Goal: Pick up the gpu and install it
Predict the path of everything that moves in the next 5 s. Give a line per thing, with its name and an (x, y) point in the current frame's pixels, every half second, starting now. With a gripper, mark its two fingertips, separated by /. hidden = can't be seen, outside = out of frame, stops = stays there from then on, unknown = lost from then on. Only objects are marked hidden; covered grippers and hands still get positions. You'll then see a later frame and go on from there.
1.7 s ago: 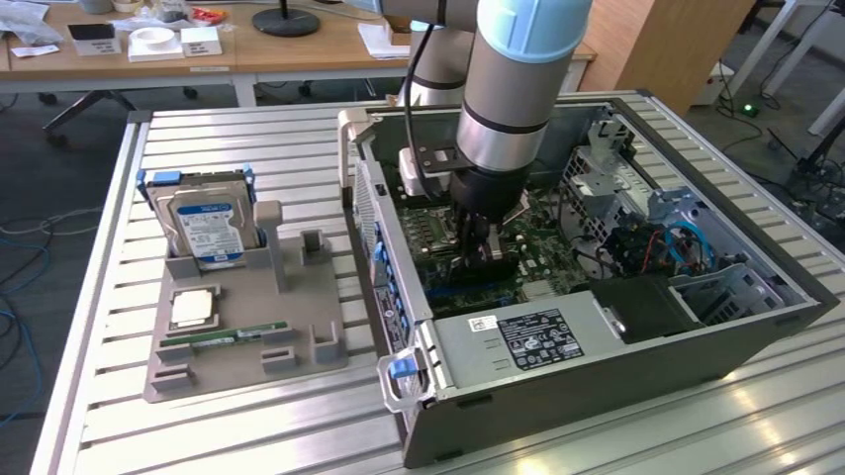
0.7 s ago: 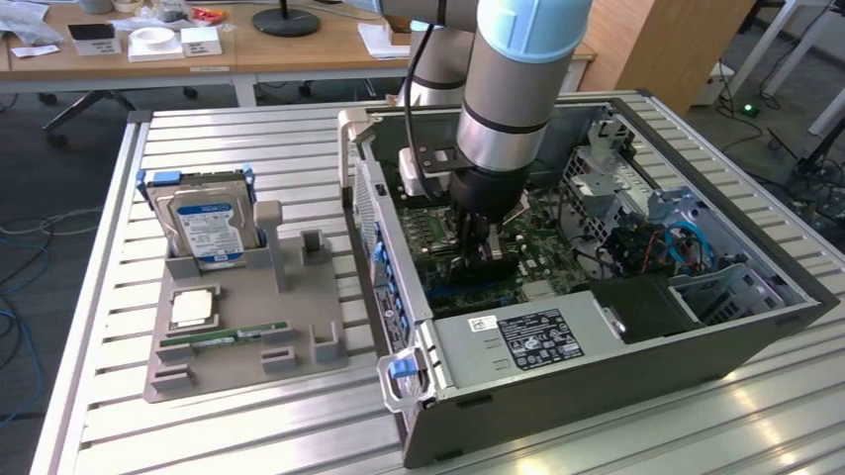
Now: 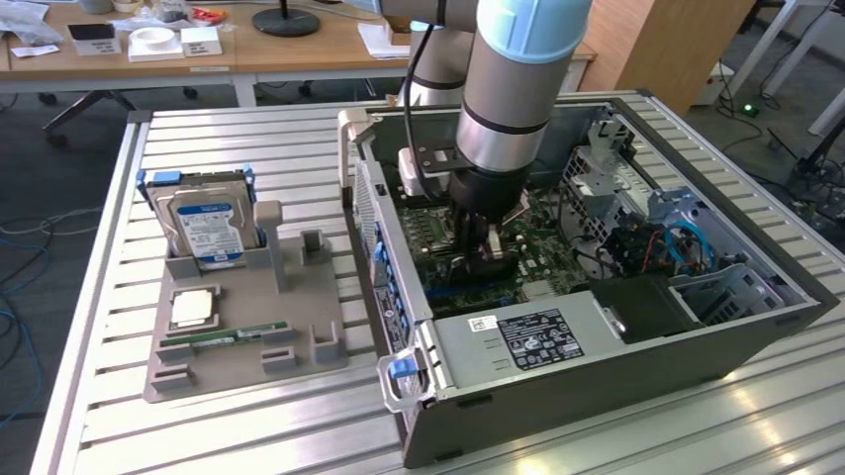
gripper: (461, 255)/(467, 274) (459, 250)/(469, 277) (460, 248)/(470, 276) (462, 239)/(472, 267) (464, 230)/(475, 257) (467, 220)/(478, 248) (469, 211)/(480, 239) stops

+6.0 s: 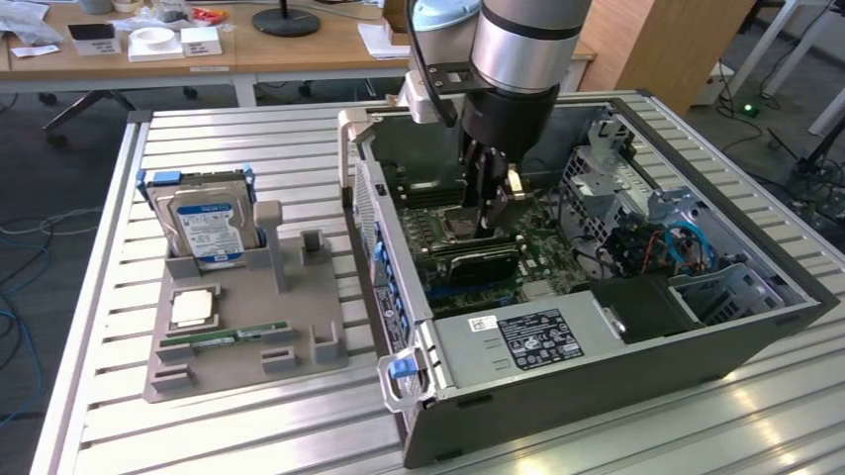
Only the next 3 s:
gripper: (470, 206)/(481, 234) (470, 208)/(481, 233) (473, 216)/(477, 227) (475, 221)/(475, 221) (475, 221)/(475, 221) (474, 224)/(475, 224) (473, 229)/(473, 230)

